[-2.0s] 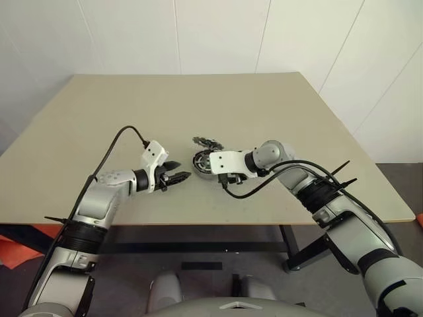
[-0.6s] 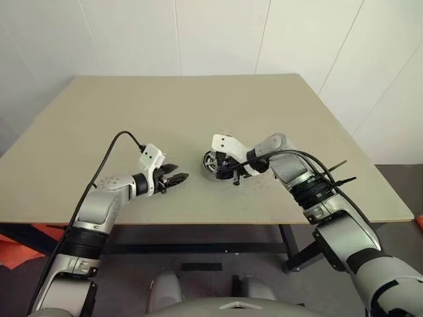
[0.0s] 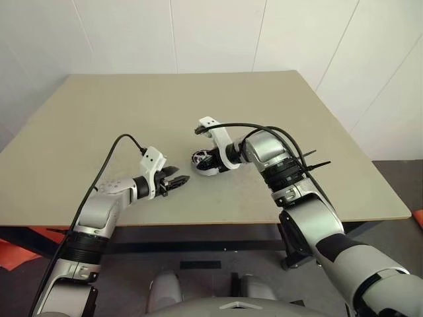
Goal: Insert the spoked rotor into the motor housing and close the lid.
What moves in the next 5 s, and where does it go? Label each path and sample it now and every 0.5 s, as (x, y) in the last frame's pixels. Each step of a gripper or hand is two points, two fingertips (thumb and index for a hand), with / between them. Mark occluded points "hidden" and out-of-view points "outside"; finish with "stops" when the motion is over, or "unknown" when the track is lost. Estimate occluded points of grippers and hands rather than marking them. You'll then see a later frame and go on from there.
left gripper: (190, 177)/(179, 168) (188, 176)/(178, 168) (189, 176)/(178, 168) (190, 174)/(179, 166) (190, 173)/(179, 165) (189, 172)/(178, 164) (186, 173)/(175, 165) (183, 174)/(172, 166) stops
right gripper: (196, 167)/(200, 158) (179, 167)/(188, 160) (179, 129)/(188, 115) (225, 125)/(233, 119) (213, 139)/(221, 133) (204, 151)/(211, 147) (203, 155)/(210, 151) (201, 158)/(213, 151) (195, 162)/(213, 155) (196, 165)/(213, 157) (198, 166)/(213, 158)

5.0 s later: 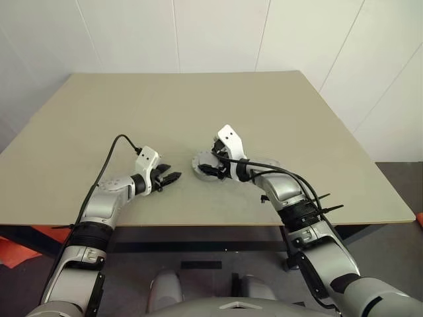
round gray motor housing with lid: (208, 165) (209, 165) (210, 166) (212, 166) (214, 165) (215, 165) (215, 166) (216, 167) (217, 168) stops
left gripper: (182, 173)/(171, 166) (182, 174)/(171, 167) (182, 175)/(171, 167) (184, 172)/(174, 167) (194, 158)/(186, 162) (202, 148)/(195, 159) (203, 153)/(197, 162) (204, 159)/(200, 165) (208, 165)/(203, 169) stops
right gripper: (198, 166)/(213, 158) (199, 166)/(214, 158) (200, 166)/(215, 158) (201, 166)/(216, 158) (204, 166)/(218, 158) (205, 166)/(219, 158) (205, 167)/(220, 158) (205, 169)/(220, 159) (209, 171)/(224, 159) (218, 175)/(233, 159) (226, 153)/(242, 139)

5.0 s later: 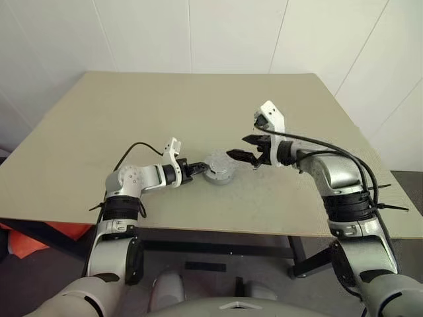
round gray motor housing with lid: (219, 169) (217, 169) (211, 168) (209, 167) (209, 162) (213, 147) (190, 121) (184, 121) stops
left gripper: (210, 166)/(204, 170) (208, 164)/(202, 169) (200, 163)/(196, 168) (198, 161)/(193, 165) (193, 155)/(188, 160) (180, 135)/(177, 143) (164, 119)/(159, 133) (172, 111)/(182, 131) (171, 94)/(180, 127) (175, 105)/(181, 129) (174, 108)/(181, 128)
right gripper: (226, 153)/(242, 139) (231, 163)/(243, 176) (217, 156)/(228, 170) (205, 156)/(217, 170) (200, 160)/(209, 169) (206, 143)/(213, 153) (184, 116)/(192, 128) (177, 117)/(188, 129) stops

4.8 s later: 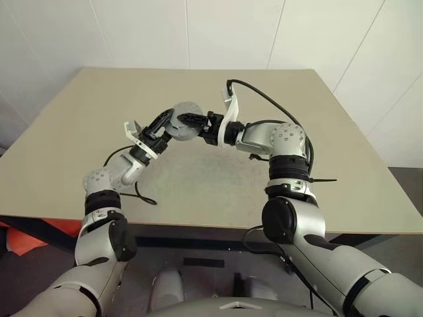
round gray motor housing with lid: (184, 122) (185, 120) (186, 121) (168, 126) (136, 137) (116, 146) (114, 148) (121, 145) (119, 146) stops
left gripper: (174, 109)/(180, 128) (175, 108)/(181, 127) (176, 109)/(181, 128) (158, 116)/(163, 132) (124, 128)/(130, 141) (92, 134)/(97, 150) (44, 105)/(50, 128) (29, 40)/(36, 74) (136, 114)/(132, 120) (219, 174)/(206, 157) (221, 173)/(207, 157)
right gripper: (176, 118)/(187, 129) (178, 116)/(188, 128) (176, 115)/(189, 129) (177, 113)/(192, 128) (181, 115)/(196, 129) (182, 119)/(197, 131) (193, 111)/(211, 116) (224, 90)/(248, 83) (236, 130)/(257, 119) (249, 162)/(265, 147) (253, 157)/(271, 143)

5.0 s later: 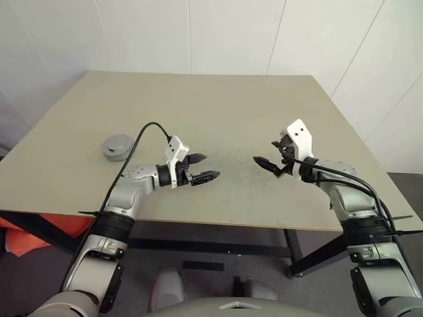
left gripper: (221, 173)/(207, 157) (218, 171)/(205, 155) (217, 170)/(203, 154) (217, 168)/(203, 153) (217, 167)/(204, 152) (217, 167)/(204, 152) (215, 162)/(200, 148) (213, 161)/(197, 148) (211, 161)/(195, 147) stops
right gripper: (253, 157)/(271, 143) (254, 155)/(273, 140) (254, 155)/(274, 140) (254, 155)/(273, 140) (253, 155)/(272, 140) (254, 155)/(273, 140) (258, 149)/(277, 136) (261, 148)/(279, 135) (264, 145)/(282, 133) stops
human hand: outside outside outside outside outside outside (370, 107)/(366, 111) (288, 104)/(278, 106) (254, 122)/(241, 121) (271, 117)/(256, 115) (288, 111)/(273, 110)

